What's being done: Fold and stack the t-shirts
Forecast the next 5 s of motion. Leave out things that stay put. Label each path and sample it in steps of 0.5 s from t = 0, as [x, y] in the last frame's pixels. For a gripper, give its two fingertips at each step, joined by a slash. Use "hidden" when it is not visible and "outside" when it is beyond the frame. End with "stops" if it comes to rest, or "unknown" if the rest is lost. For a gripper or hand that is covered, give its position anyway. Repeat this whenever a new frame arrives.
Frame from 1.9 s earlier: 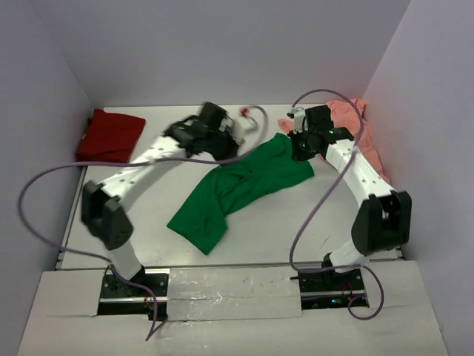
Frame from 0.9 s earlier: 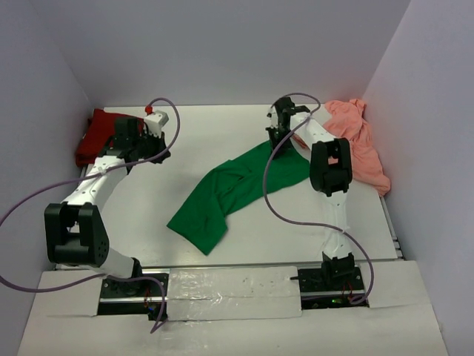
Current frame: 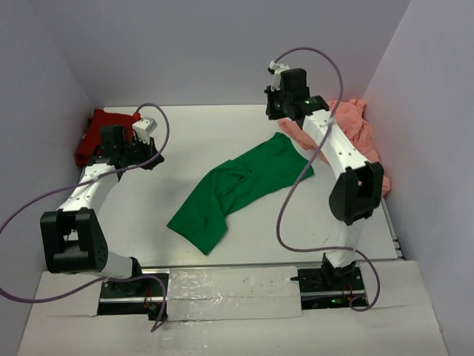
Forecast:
green t-shirt: [236, 188] [236, 188] [236, 188] [236, 188] [236, 188] [235, 187] [215, 178] [207, 171] stops
left gripper: [161, 161]/[163, 159] [163, 163]/[165, 162] [199, 153]/[201, 151] [239, 155]/[241, 153] [271, 170]/[274, 168] [274, 163]/[277, 162] [233, 138]/[236, 136] [225, 131]/[231, 127] [167, 107]/[178, 111] [108, 113]/[120, 130] [104, 134]/[116, 153]
right gripper: [267, 117]/[270, 119] [276, 163]/[279, 165] [290, 150]/[299, 150] [311, 146]/[323, 146] [331, 155]/[342, 156] [333, 156]/[347, 158] [334, 158]/[349, 160] [333, 159]/[347, 161] [280, 178]/[298, 187] [218, 215]/[238, 225] [202, 207]/[202, 240]

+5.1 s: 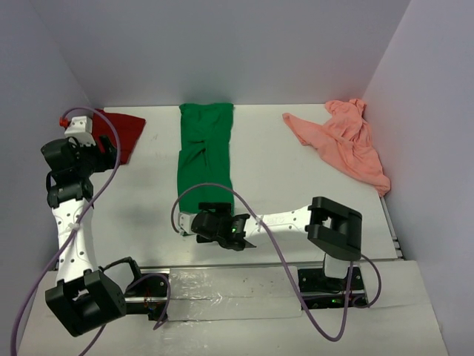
green t-shirt: [206, 169] [206, 169] [206, 169] [206, 169] [210, 180] [213, 195] [213, 183] [212, 174] [211, 170] stops
left gripper: [103, 136]/[116, 154] [100, 137]/[116, 156] [99, 138]/[117, 156] [97, 139]/[116, 156] [98, 139]/[117, 156] [98, 140]/[119, 157] [99, 141]/[120, 158] [100, 142]/[121, 159] [102, 143]/[123, 160] stops
right gripper: [200, 205]/[199, 241] [182, 213]/[179, 248] [184, 222]/[181, 252] [184, 225]/[184, 233] [188, 247]/[188, 252] [190, 261]/[191, 266] [189, 219]/[190, 223] [184, 195]/[186, 198] [183, 179]/[185, 183] [199, 151]/[216, 157] [204, 144]/[191, 172]

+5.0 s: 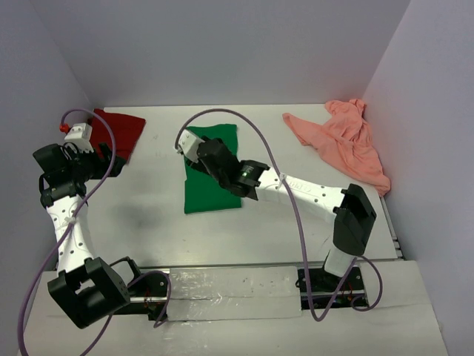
green t-shirt: [211, 169] [211, 169] [211, 169] [212, 163] [215, 190] [209, 201] [210, 186] [210, 181] stops
left gripper: [103, 143]/[124, 161] [103, 144]/[125, 161] [103, 144]/[125, 161] [103, 144]/[125, 161] [104, 145]/[127, 162] [105, 145]/[129, 163] [106, 146]/[130, 163] [107, 147]/[131, 165] [137, 150]/[159, 171] [178, 176]/[176, 199] [178, 183]/[178, 205]
right gripper: [204, 138]/[190, 165] [202, 207]/[200, 235] [196, 207]/[194, 227] [193, 199]/[193, 205] [193, 244]/[194, 248] [185, 203]/[187, 206] [185, 174]/[188, 177] [193, 145]/[215, 144] [201, 145]/[224, 164] [244, 146]/[261, 171] [215, 161]/[236, 180]

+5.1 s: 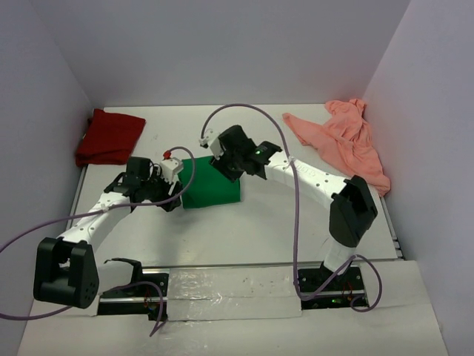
green t-shirt: [210, 181] [210, 181] [212, 179] [214, 178] [215, 176] [216, 174] [216, 174] [216, 174] [216, 174] [216, 174] [218, 169]
left gripper: [178, 183]/[178, 205] [170, 186]/[181, 205] [175, 190]/[184, 209] [180, 193]/[187, 213] [185, 187]/[191, 202] [199, 186]/[204, 196] [196, 186]/[200, 193] [189, 181]/[192, 186] [187, 174]/[189, 176] [204, 178]/[207, 178] [217, 175]/[220, 173]
right gripper: [211, 162]/[233, 181] [199, 171]/[220, 185] [206, 178]/[220, 186] [213, 185]/[221, 188] [213, 178]/[217, 179] [210, 162]/[214, 163] [221, 157]/[225, 158] [238, 152]/[244, 160] [261, 143]/[273, 168] [296, 148]/[300, 173] [318, 151]/[317, 177]

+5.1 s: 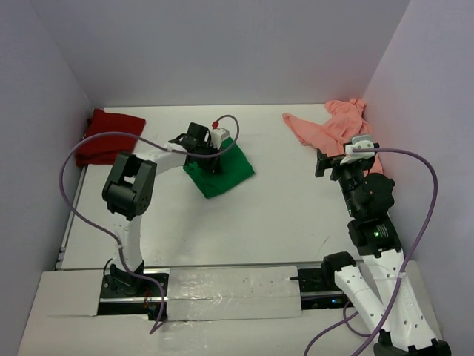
green t-shirt: [218, 168] [222, 159] [226, 151] [227, 150] [227, 150] [227, 150] [228, 152] stops
left gripper: [218, 173]/[221, 171] [215, 158]/[220, 156] [213, 143]/[219, 140] [195, 159]/[201, 170] [196, 174]/[202, 191] [204, 173]/[210, 189] [199, 161]/[203, 174] [219, 188]/[223, 201] [219, 185]/[227, 197] [212, 178]/[217, 185] [219, 177]/[222, 184]
right gripper: [318, 151]/[317, 177] [302, 145]/[305, 171] [286, 139]/[292, 166] [249, 138]/[255, 143] [233, 152]/[238, 154] [231, 155]/[236, 157] [227, 165]/[230, 165] stops

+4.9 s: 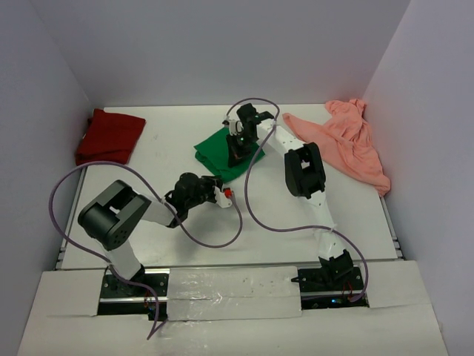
green t-shirt: [230, 154] [230, 153] [230, 153] [231, 153] [232, 156] [234, 157] [235, 157] [235, 157] [235, 157] [226, 154] [185, 163]
left gripper: [218, 177]/[221, 183] [223, 179]/[226, 185] [226, 179]/[228, 185] [227, 179]/[229, 185] [212, 175]/[224, 176] [196, 149]/[213, 147] [167, 92]/[180, 92] [201, 133]/[208, 133] [231, 165]/[233, 163] [224, 162]/[227, 161] [177, 170]/[180, 169]
right gripper: [229, 165]/[233, 166] [230, 165]/[234, 166] [230, 165]/[234, 166] [231, 166]/[235, 167] [232, 167]/[236, 167] [232, 161]/[241, 162] [252, 125]/[262, 134] [280, 139]/[289, 152] [296, 152]/[307, 168] [296, 154]/[311, 174] [299, 154]/[315, 176]

